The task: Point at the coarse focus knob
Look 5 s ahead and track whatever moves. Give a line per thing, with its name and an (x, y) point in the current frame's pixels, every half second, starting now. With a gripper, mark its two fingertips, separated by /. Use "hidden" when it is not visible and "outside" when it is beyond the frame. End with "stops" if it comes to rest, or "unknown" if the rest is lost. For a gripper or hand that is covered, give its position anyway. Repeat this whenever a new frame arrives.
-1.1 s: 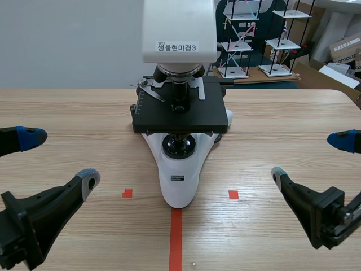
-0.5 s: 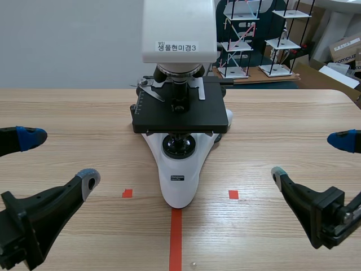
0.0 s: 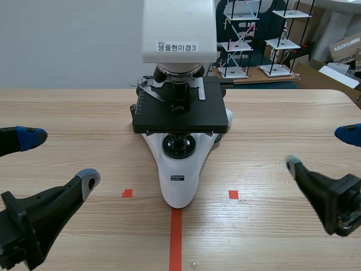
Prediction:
robot's right gripper: (300, 160)/(346, 134) (336, 68)/(337, 67) (305, 18)/(305, 17) (272, 8)/(272, 8) (241, 25)/(242, 25) (236, 32)/(236, 32) (230, 38)/(230, 38) stops

